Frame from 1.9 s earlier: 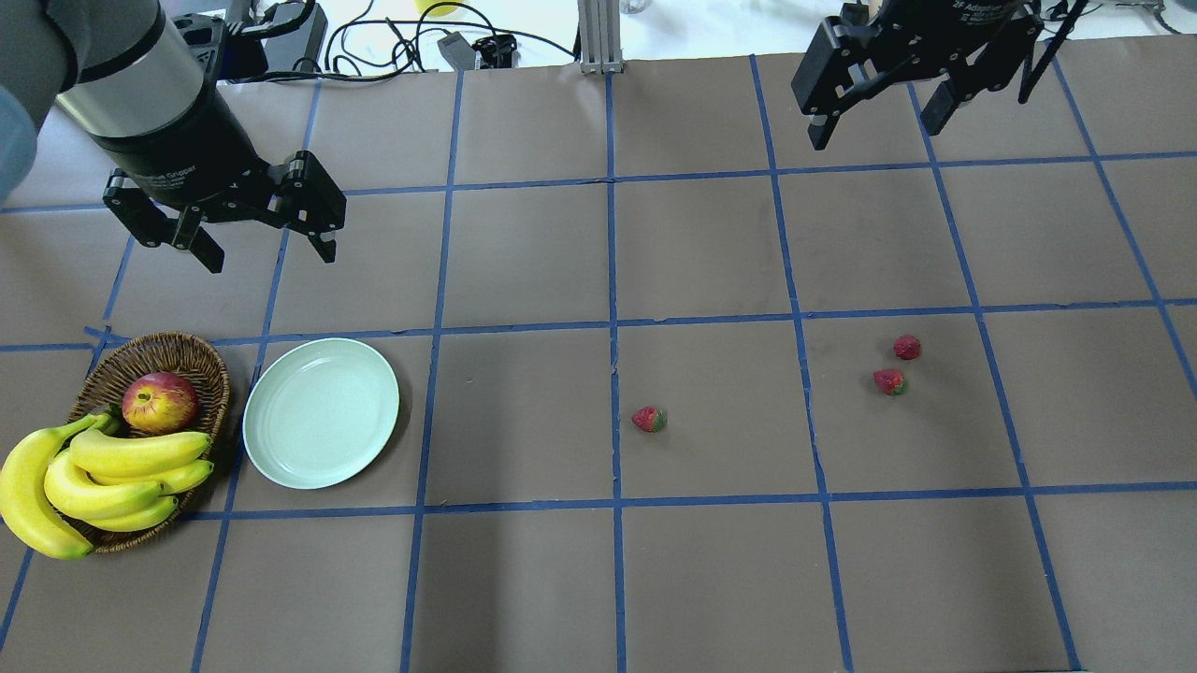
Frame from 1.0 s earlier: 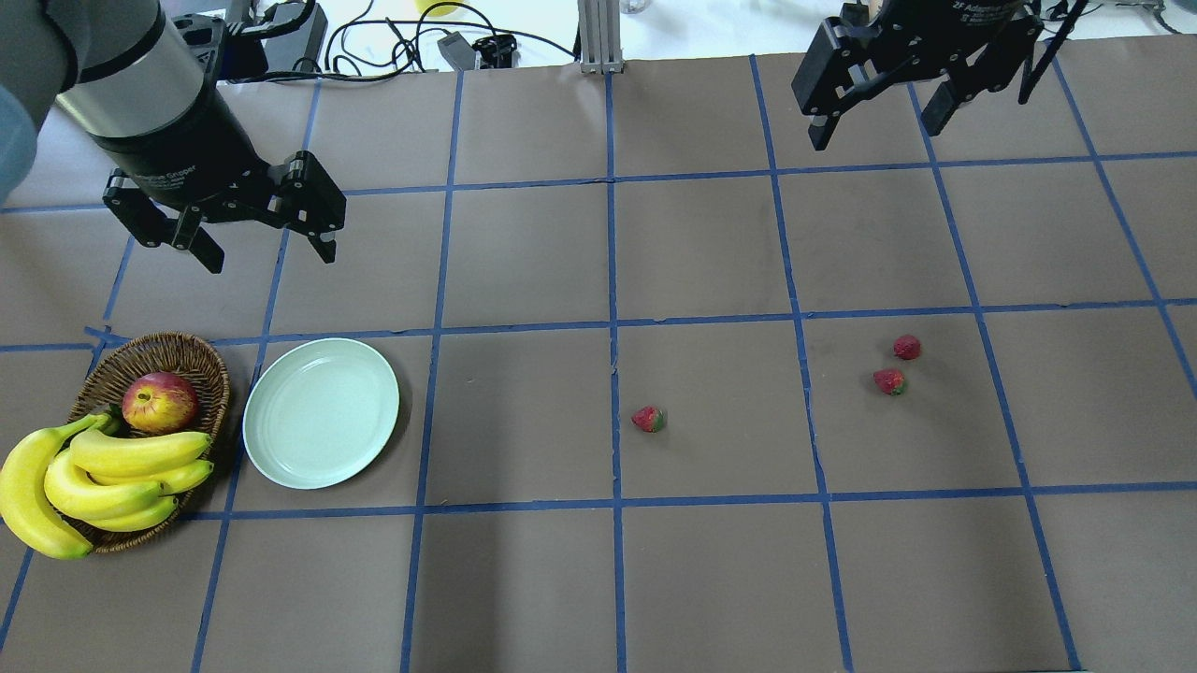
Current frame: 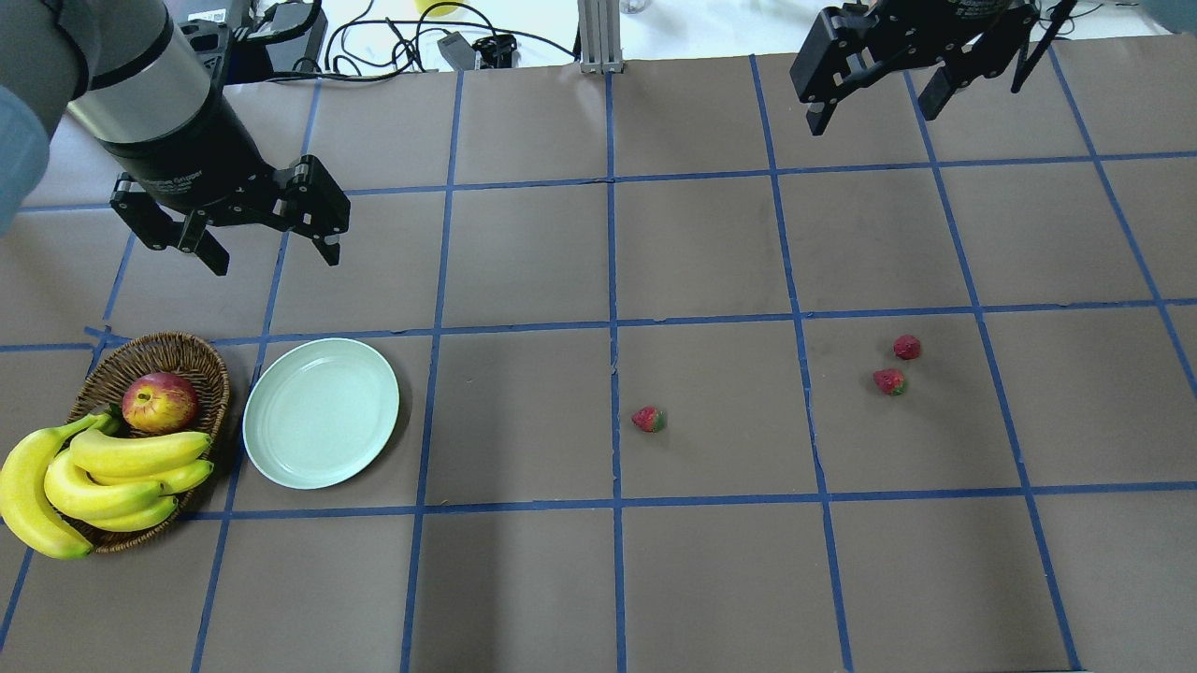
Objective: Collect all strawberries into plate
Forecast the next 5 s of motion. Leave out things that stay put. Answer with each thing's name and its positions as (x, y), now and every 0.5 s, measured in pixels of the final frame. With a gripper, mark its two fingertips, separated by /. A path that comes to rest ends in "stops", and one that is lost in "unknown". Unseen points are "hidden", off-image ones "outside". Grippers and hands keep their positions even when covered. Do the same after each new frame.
red strawberry: (890, 381) (890, 381) (890, 381) (890, 381) (890, 381) (890, 381) (892, 379) (838, 375) (719, 371) (600, 367) (584, 383)
robot's right gripper: (816, 125)/(920, 112) (817, 157)/(912, 146) (844, 243)/(926, 241) (862, 323)/(935, 327) (859, 353)/(929, 357) (866, 371)/(927, 374) (874, 376)/(909, 378) (882, 359)/(908, 360) (767, 319)/(794, 321) (594, 358)/(620, 362) (547, 397)/(572, 401)

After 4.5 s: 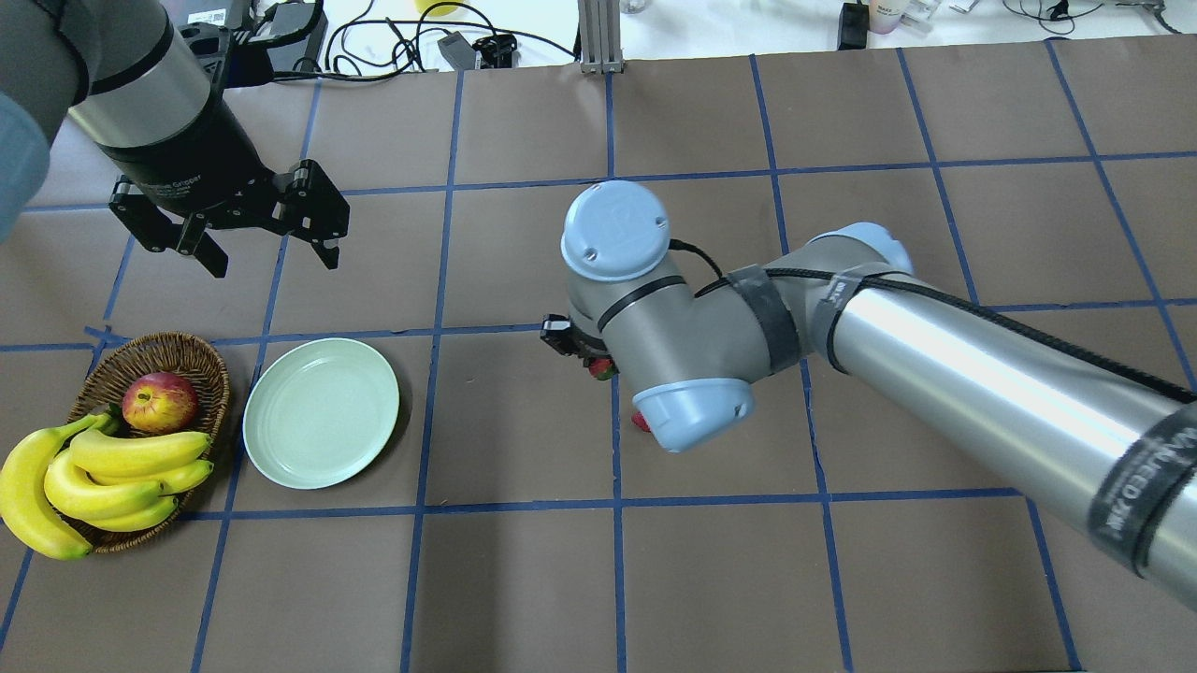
red strawberry: (600, 366) (585, 383) (569, 399) (558, 411) stops
red strawberry: (649, 419) (649, 419) (649, 419) (650, 420) (650, 418) (647, 416) (647, 416) (648, 414) (649, 412) (595, 398) (542, 388)
robot's right gripper: (595, 357)/(622, 361) (547, 397)/(572, 401) (553, 384)/(615, 387) (646, 391)/(715, 388) (653, 404)/(722, 403) (641, 393)/(710, 395) (633, 416)/(698, 421) (637, 425)/(669, 428) (639, 418)/(664, 420) (600, 385)/(626, 389) (525, 396)/(550, 402)

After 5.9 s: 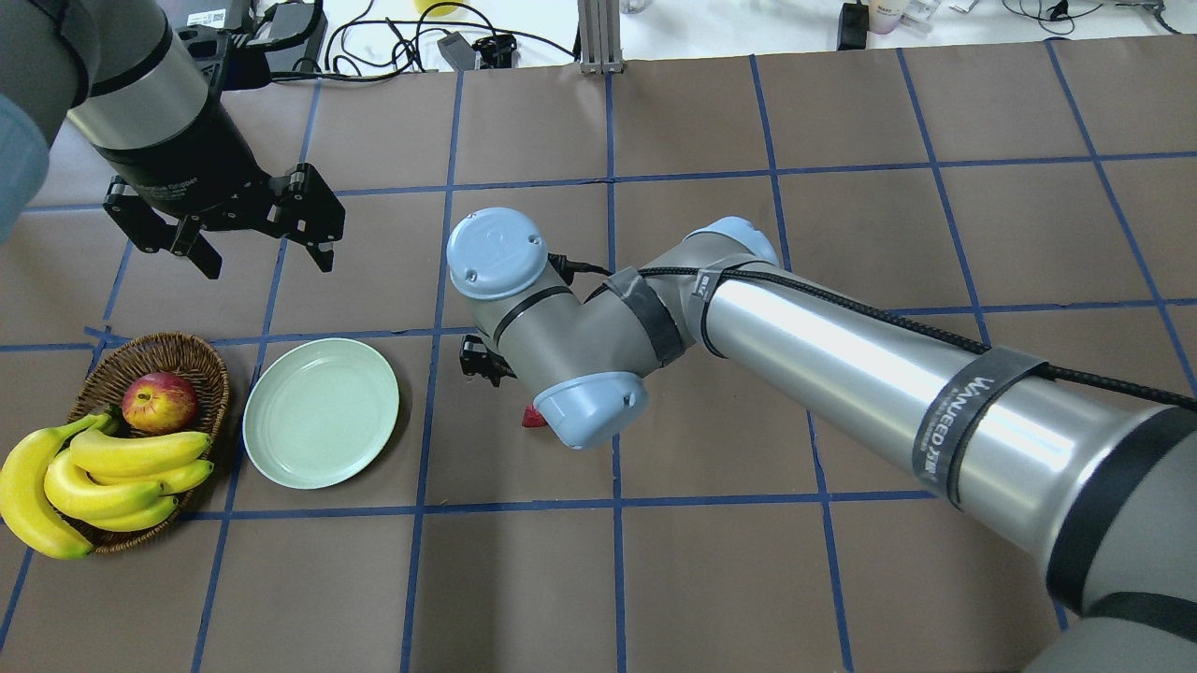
red strawberry: hidden (907, 348) (907, 348) (907, 348) (907, 348) (904, 347) (846, 330) (698, 342) (589, 380) (564, 396) (565, 393)
robot's right gripper: (506, 377)/(574, 384) (655, 296)/(731, 297) (840, 298)/(914, 296) (904, 330)/(972, 333) (884, 345)/(945, 350) (888, 346)/(910, 347) (865, 327)/(888, 327) (678, 333)/(702, 337) (564, 384)/(587, 390) (554, 385)/(576, 392) (540, 371)/(589, 385)

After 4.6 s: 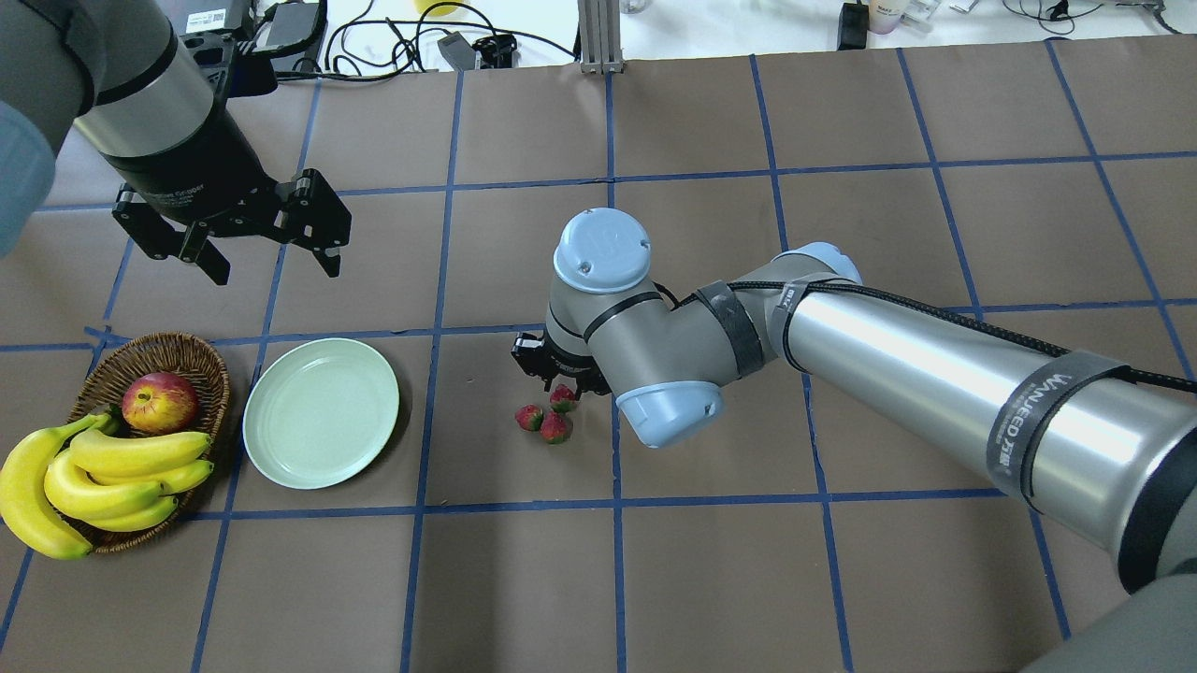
red strawberry: (531, 417) (531, 417) (533, 419) (533, 419) (533, 419) (533, 419) (533, 419) (533, 419) (533, 419) (530, 422) (504, 386)
robot's left gripper: (231, 277)/(333, 269) (224, 275)/(326, 267) (256, 286)/(349, 275) (341, 326)/(419, 292) (416, 361)/(482, 317) (452, 405)/(511, 364) (471, 426)/(528, 385) (483, 432)/(535, 394) (492, 437)/(541, 400) (517, 430)/(536, 415) (507, 401)/(525, 386)
robot's right gripper: (552, 384)/(576, 391) (537, 356)/(603, 373) (678, 287)/(753, 292) (772, 206)/(862, 203) (792, 166)/(892, 161) (795, 168)/(895, 163) (794, 175)/(892, 171) stops

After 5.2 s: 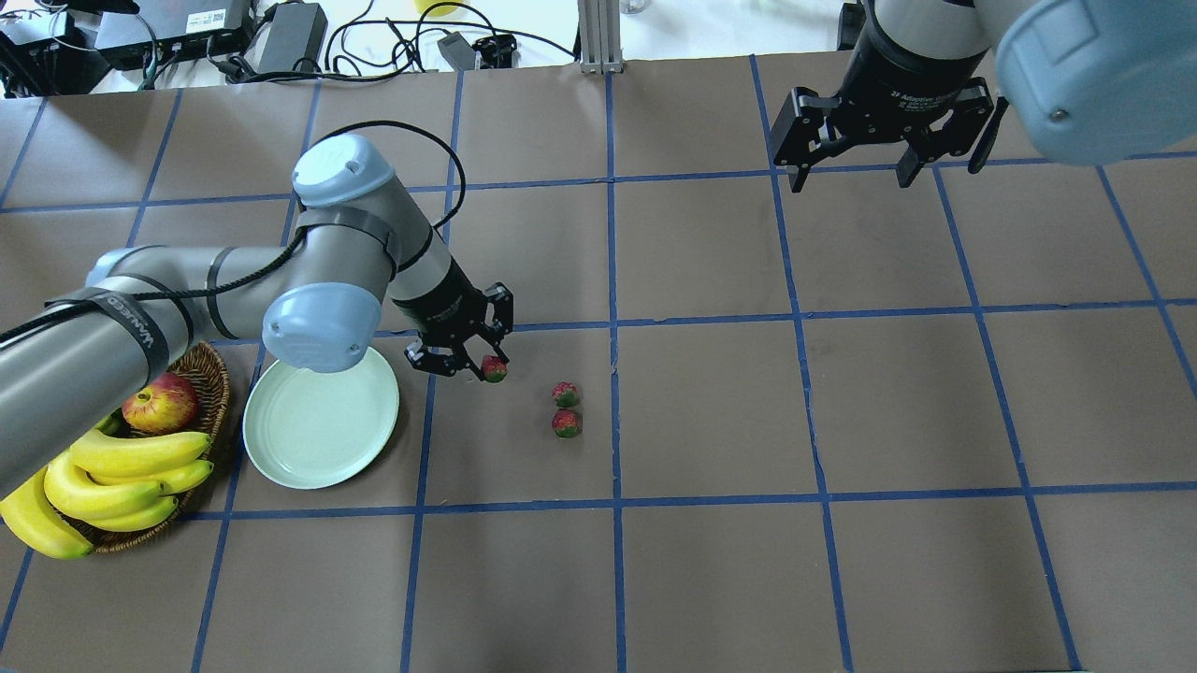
red strawberry: (492, 368) (349, 325) (294, 360) (294, 391) (276, 400) stops
robot's left gripper: (483, 376)/(502, 361) (341, 326)/(365, 317) (281, 364)/(306, 358) (274, 389)/(306, 382) (248, 363)/(322, 348) (330, 321)/(402, 304) (437, 326)/(507, 309) (488, 350)/(554, 334) (509, 384)/(574, 366) (527, 399)/(584, 381) (541, 403)/(584, 390)

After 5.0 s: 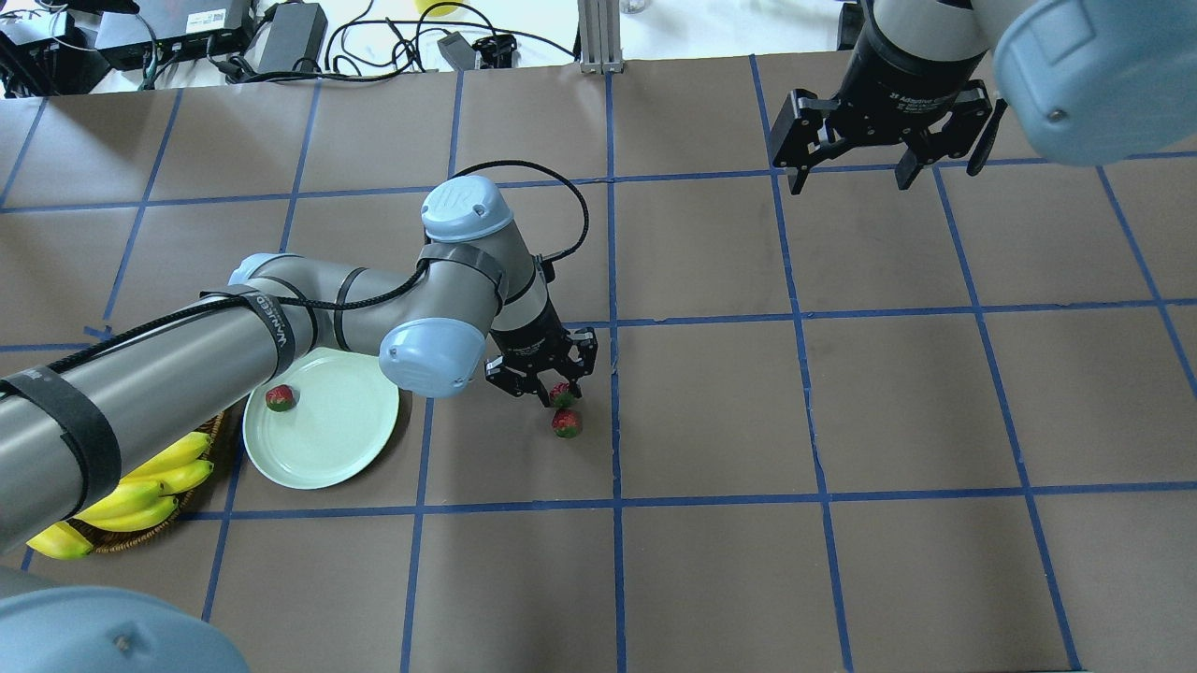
red strawberry: (567, 424) (567, 424) (567, 424) (567, 424) (567, 424) (567, 424) (567, 424) (567, 424) (567, 424) (572, 424) (531, 367)
red strawberry: (563, 394) (468, 386) (372, 378) (310, 389) (336, 449) (331, 462) stops
robot's left gripper: (544, 402)/(581, 390) (536, 373)/(558, 366) (391, 346)/(415, 339) (288, 384)/(313, 377) (271, 383)/(327, 370) (328, 346)/(403, 338) (447, 356)/(519, 340) (523, 408)/(587, 380) (539, 432)/(598, 402) (567, 437)/(588, 425) (532, 386)/(553, 373)

